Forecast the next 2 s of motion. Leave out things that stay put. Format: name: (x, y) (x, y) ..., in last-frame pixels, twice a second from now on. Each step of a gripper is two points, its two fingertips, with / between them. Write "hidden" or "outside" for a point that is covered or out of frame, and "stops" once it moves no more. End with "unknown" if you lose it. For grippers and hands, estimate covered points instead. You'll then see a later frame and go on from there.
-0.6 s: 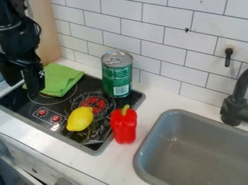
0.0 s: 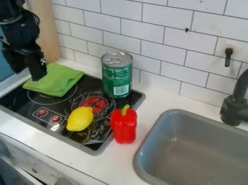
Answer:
green folded cloth: (54, 80) (54, 80) (53, 81) (52, 82) (50, 83)
black robot gripper: (18, 72)/(36, 80) (33, 65)/(50, 71) (36, 71)/(53, 77) (38, 78)/(56, 83) (41, 84)/(59, 89)

